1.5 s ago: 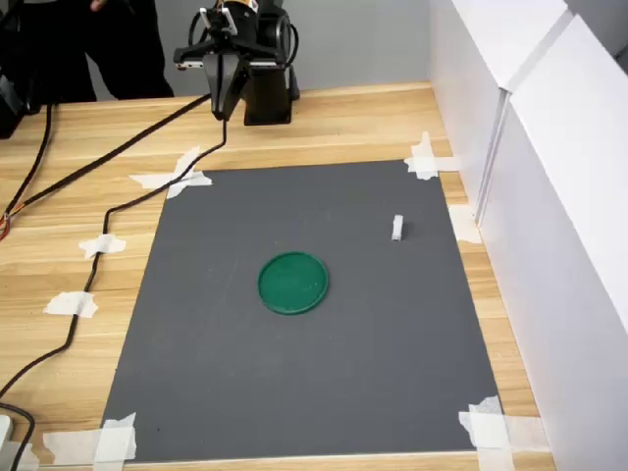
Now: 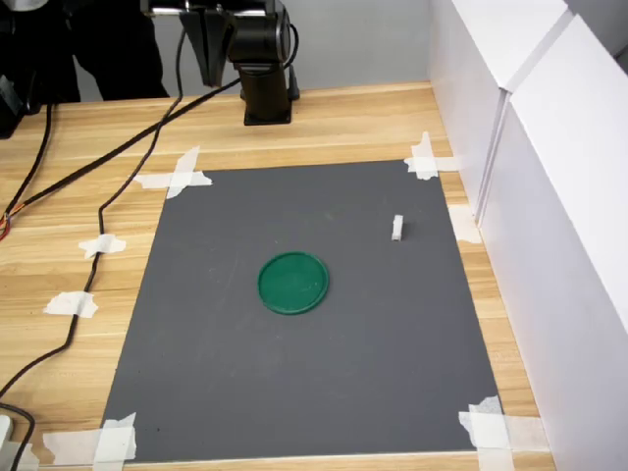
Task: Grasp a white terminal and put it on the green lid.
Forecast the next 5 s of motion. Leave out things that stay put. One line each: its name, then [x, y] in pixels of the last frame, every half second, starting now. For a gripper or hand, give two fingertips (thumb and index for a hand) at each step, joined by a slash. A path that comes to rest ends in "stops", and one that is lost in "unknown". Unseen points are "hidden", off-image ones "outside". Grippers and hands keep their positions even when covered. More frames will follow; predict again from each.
white terminal: [397, 228] [397, 228] [397, 228] [397, 228] [397, 228] [397, 228] [397, 228] [392, 227] [369, 223] [346, 219] [285, 244]
human hand: outside outside outside outside [12, 149]/[35, 143] [17, 160]/[42, 154] [25, 166]/[45, 166] [36, 157]/[33, 174] outside outside outside
gripper: [218, 94]/[218, 94] [251, 127]/[236, 131] [299, 140]/[247, 152] [394, 163]/[347, 181] [433, 196]/[381, 214] [423, 212]/[374, 225] [422, 220]/[377, 232] [409, 228]/[388, 233] [401, 229]/[393, 232] [375, 214]/[367, 218] [281, 246]/[273, 249]

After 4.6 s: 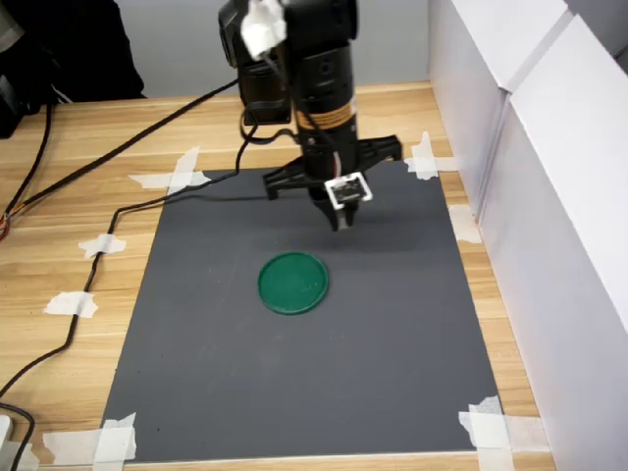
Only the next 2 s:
white terminal: [341, 218] [276, 249] [276, 271] [273, 287] [273, 287]
gripper: [349, 219]/[341, 222] [282, 250]/[273, 253] [297, 255]/[267, 268] [292, 232]/[247, 247] [177, 105]/[177, 105]

